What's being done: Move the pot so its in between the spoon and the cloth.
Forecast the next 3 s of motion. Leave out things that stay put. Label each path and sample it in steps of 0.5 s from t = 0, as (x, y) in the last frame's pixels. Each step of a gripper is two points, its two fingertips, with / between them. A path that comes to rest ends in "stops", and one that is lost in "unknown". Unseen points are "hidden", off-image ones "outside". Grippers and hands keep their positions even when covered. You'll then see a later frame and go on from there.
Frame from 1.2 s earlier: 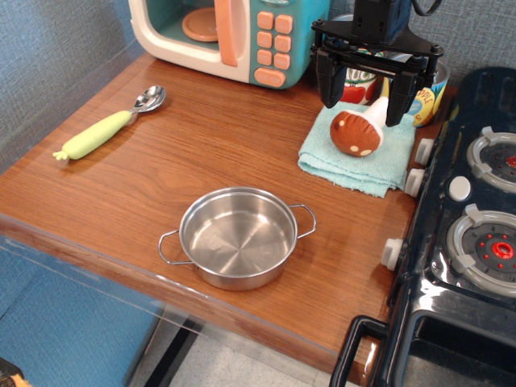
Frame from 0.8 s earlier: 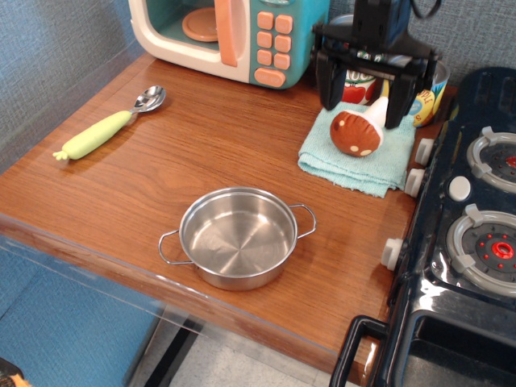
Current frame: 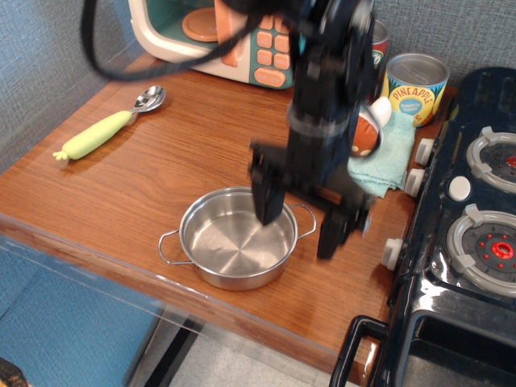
silver metal pot: (238, 238) (241, 239) (246, 238) (245, 172) (237, 120) (218, 121) (210, 125)
black robot gripper: (266, 223)/(324, 258) (270, 263)/(312, 290) (278, 268)/(297, 281) (287, 193)/(300, 199) (274, 131)/(285, 135) (254, 130)/(264, 135) (242, 133)/(264, 139)

